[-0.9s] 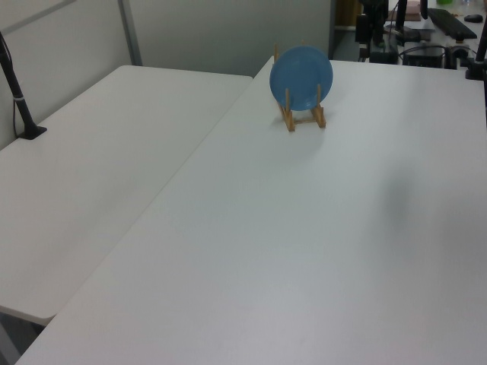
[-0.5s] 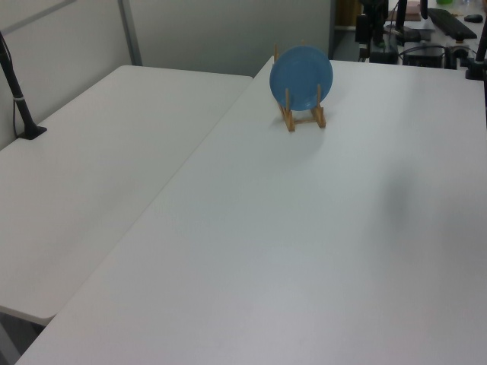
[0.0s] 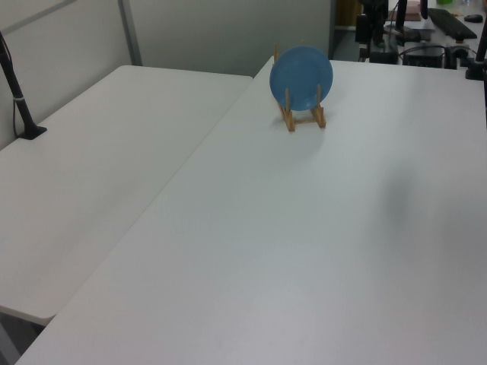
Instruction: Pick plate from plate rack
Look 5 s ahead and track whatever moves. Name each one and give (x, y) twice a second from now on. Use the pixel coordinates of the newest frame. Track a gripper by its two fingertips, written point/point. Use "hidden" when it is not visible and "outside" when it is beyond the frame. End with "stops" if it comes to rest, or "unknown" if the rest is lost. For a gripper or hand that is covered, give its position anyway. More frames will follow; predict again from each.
blue plate: (301, 78) (301, 78) (301, 78) (301, 78) (301, 78) (301, 78) (301, 78) (301, 78) (303, 76) (306, 53) (311, 57)
gripper: (377, 41)/(365, 57) (371, 43)/(359, 59) (354, 51)/(342, 66) (328, 57)/(316, 75) (340, 35)/(327, 48) (336, 49)/(328, 56) (332, 47)/(324, 54) (326, 58)/(321, 63) (327, 59)/(325, 60) (332, 24)/(330, 25) (334, 31)/(333, 32)

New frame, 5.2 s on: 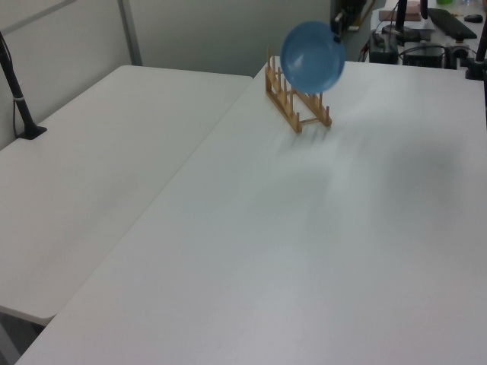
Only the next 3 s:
blue plate: (313, 58) (356, 102) (378, 155) (391, 174) stops
gripper: (338, 42)/(337, 43) (365, 79)/(365, 79) (372, 136)/(373, 136) (377, 152)/(380, 154) (362, 118)/(369, 129) (364, 66)/(368, 79) (375, 34)/(366, 48)

